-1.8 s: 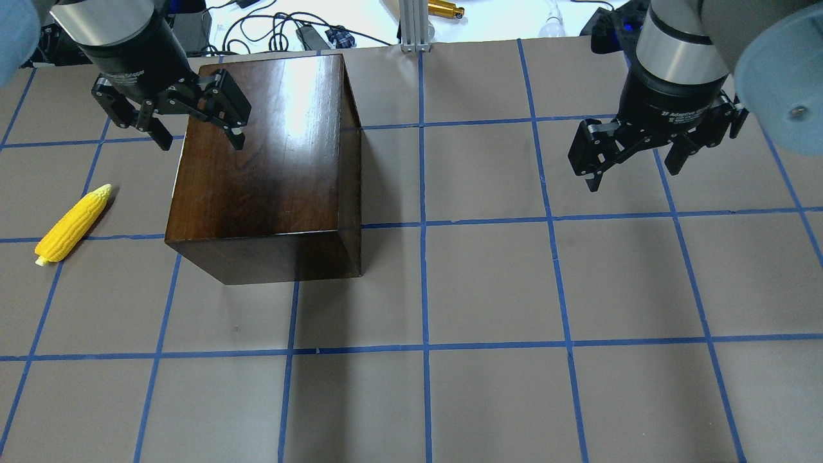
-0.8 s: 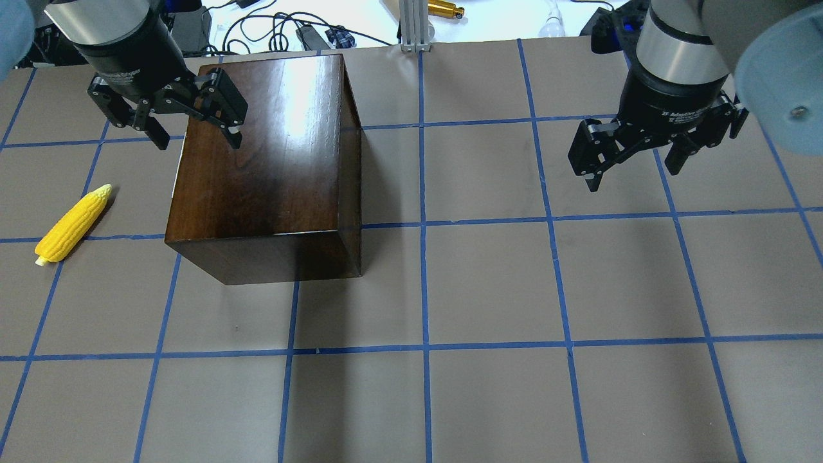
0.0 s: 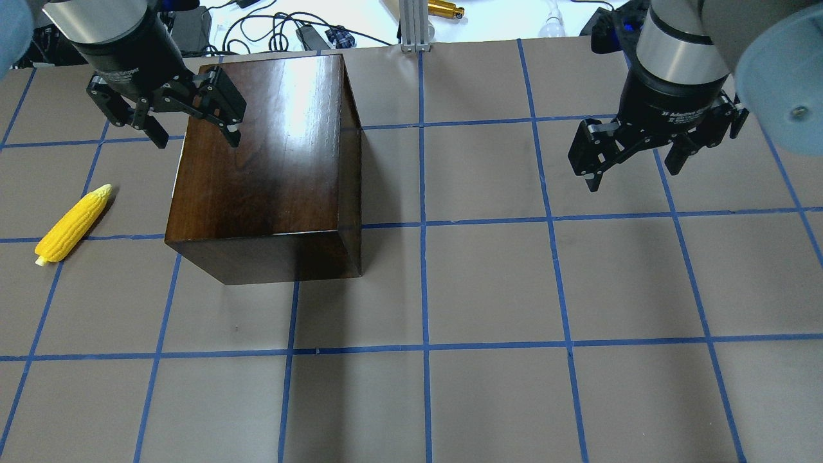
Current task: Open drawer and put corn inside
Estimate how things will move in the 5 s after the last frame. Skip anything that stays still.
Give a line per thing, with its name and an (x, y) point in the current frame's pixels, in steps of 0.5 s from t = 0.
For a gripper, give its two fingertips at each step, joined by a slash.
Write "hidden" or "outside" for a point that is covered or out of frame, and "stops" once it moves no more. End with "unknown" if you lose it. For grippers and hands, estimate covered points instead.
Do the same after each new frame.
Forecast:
robot's left gripper: (169, 143)/(235, 141) (134, 139)/(198, 133) (55, 154)/(112, 147) (39, 173)/(88, 166) (82, 186)/(124, 177) (140, 166)/(171, 150) (159, 167)/(189, 150) (167, 173)/(196, 156) (170, 177)/(199, 161) (166, 182)/(196, 167) (151, 184)/(182, 168)

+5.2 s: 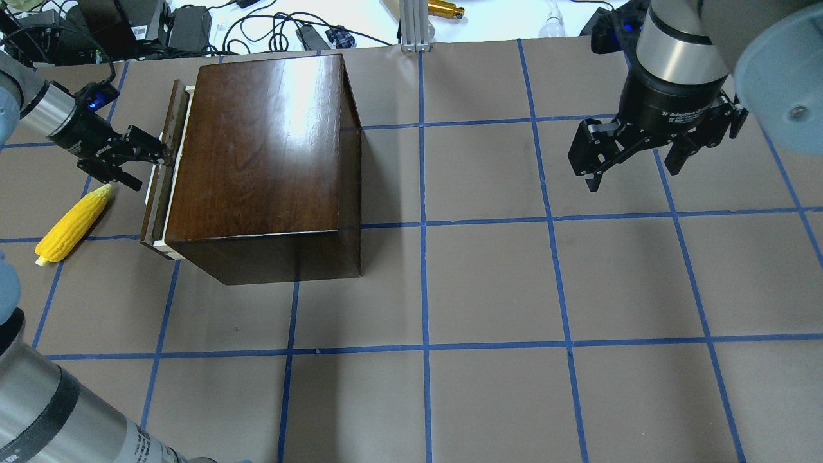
wooden drawer with pale interior: (210, 167) (199, 169) (182, 172) (173, 173) (164, 175) stops
robot's left gripper: (144, 186)/(175, 171) (133, 188)/(164, 173) (116, 193)/(148, 178) (108, 190)/(141, 176) (95, 194)/(128, 179) (89, 195)/(122, 180) (75, 183)/(110, 168) (27, 184)/(68, 180) (18, 197)/(58, 199) (43, 218)/(82, 221) (57, 230)/(94, 232)

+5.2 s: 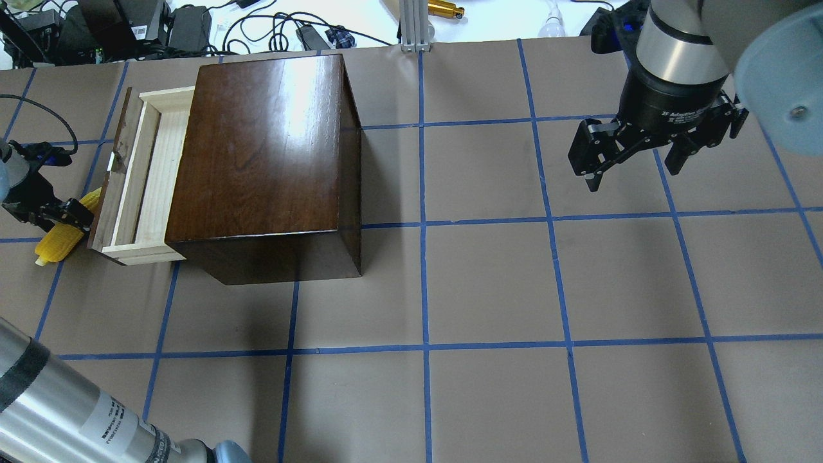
yellow corn cob: (73, 224) (67, 220) (62, 216) (54, 204) (33, 165) (60, 136) (132, 129) (154, 149) (152, 163) stops
robot's left gripper: (57, 232)/(94, 234) (67, 234)/(88, 236) (77, 235)/(79, 235) (71, 228)/(73, 228) (51, 191)/(53, 192) (111, 154)/(113, 154) (149, 152)/(155, 151) (128, 149)/(167, 146) (112, 142)/(164, 138) (138, 133)/(198, 131) (204, 125)/(266, 130)

